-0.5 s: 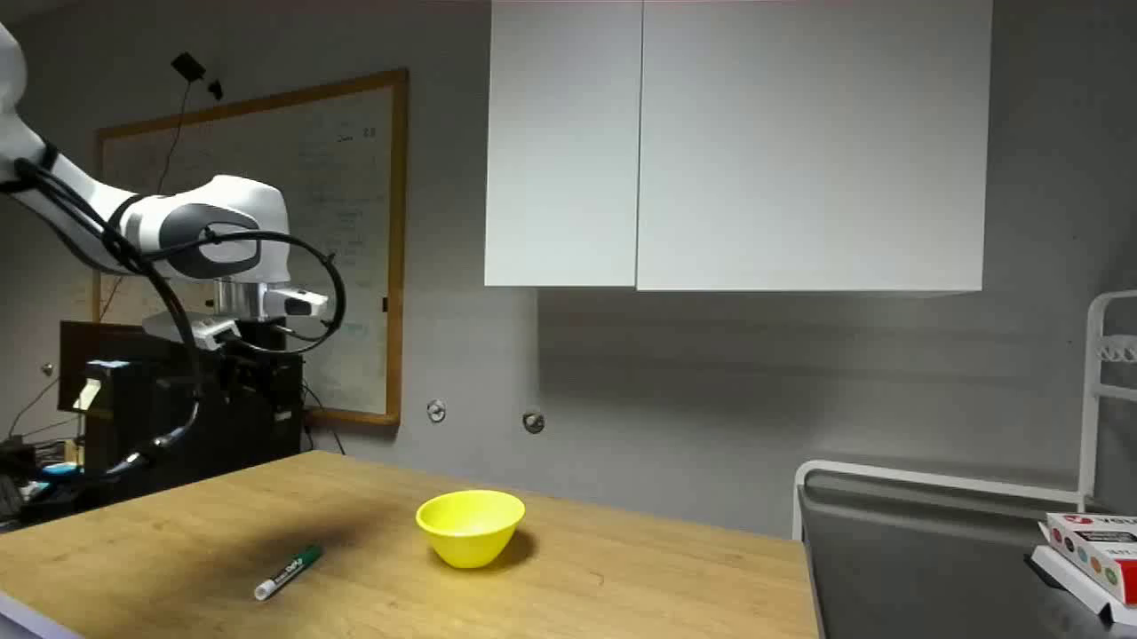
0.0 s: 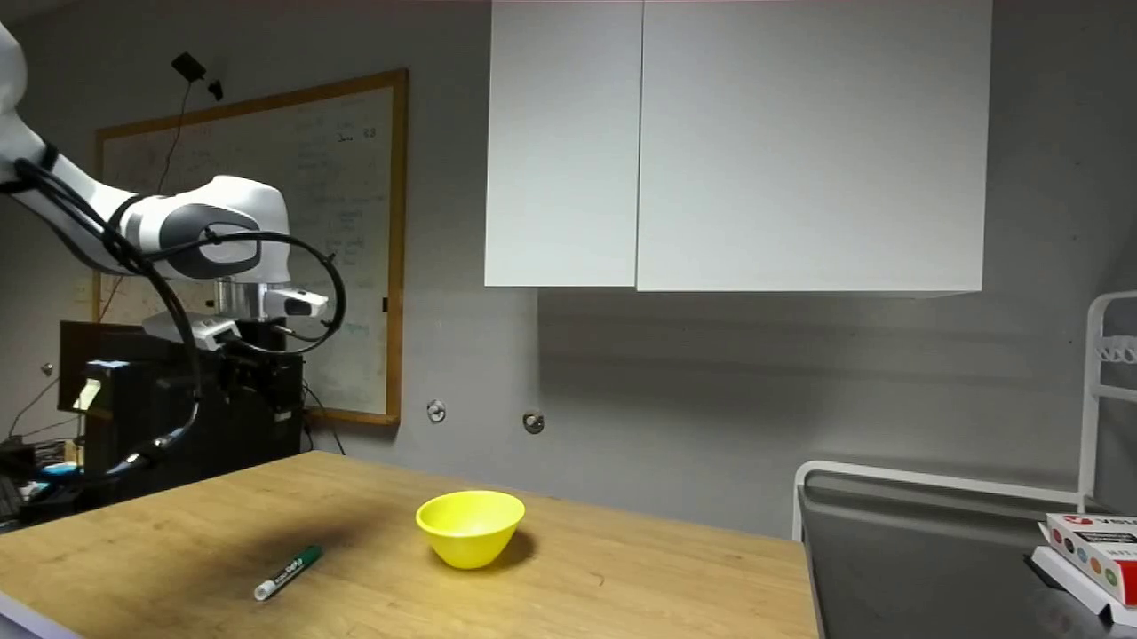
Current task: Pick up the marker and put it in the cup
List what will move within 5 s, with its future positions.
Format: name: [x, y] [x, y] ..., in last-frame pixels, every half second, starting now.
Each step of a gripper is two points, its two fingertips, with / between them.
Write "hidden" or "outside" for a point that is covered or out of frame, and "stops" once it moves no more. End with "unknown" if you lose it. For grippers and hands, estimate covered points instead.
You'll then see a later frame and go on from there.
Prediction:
green-capped marker: [288, 572] [288, 572] [288, 572] [288, 572] [288, 572] [285, 572] [281, 572] [286, 566] [304, 541] [337, 548] [339, 548]
gripper: [278, 434]/[240, 420] [281, 436]/[244, 422] [304, 467]/[269, 453] [330, 507]/[291, 496] [326, 541]/[285, 529] [310, 589]/[268, 576] [292, 603]/[274, 597] [288, 594]/[285, 593] [303, 570]/[298, 570] [313, 546]/[305, 546] [337, 510]/[301, 511]

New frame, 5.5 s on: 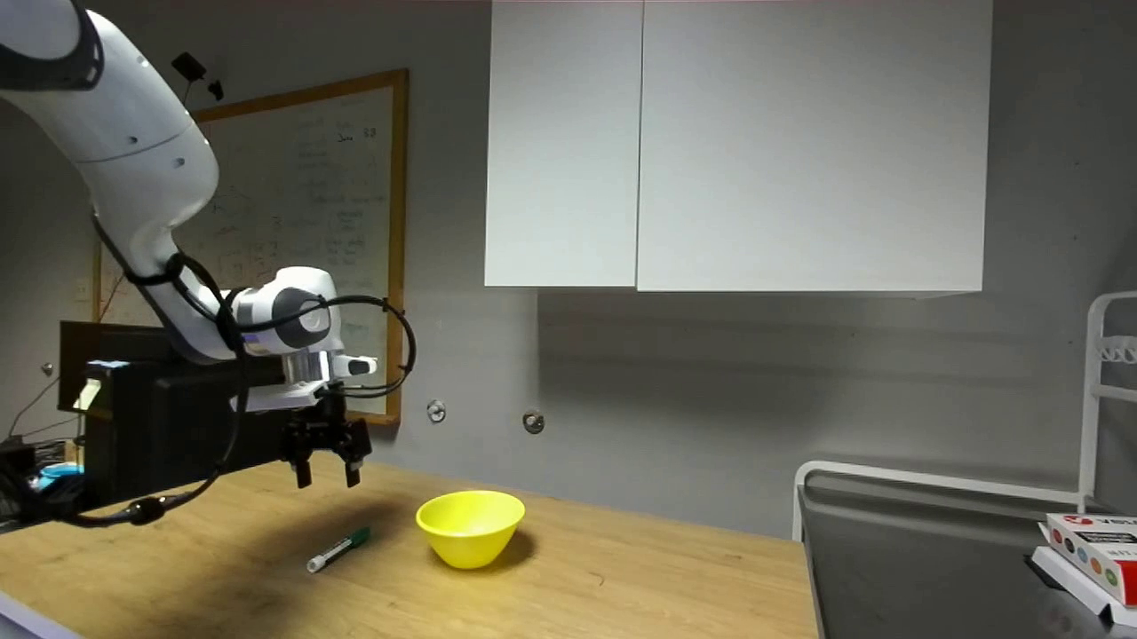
green-capped marker: [339, 548] [339, 548] [339, 548] [338, 548] [335, 547] [341, 538] [374, 498] [420, 455] [445, 460] [453, 480] [465, 495]
gripper: [352, 484]/[307, 485] [350, 521]/[304, 520] [353, 531]/[309, 529] [357, 542]/[314, 537] [352, 549]/[331, 546] [350, 547]/[338, 546] [386, 494]/[375, 492] [437, 453]/[427, 452] [461, 459]/[454, 457] [464, 486]/[459, 484] [476, 507]/[471, 504]

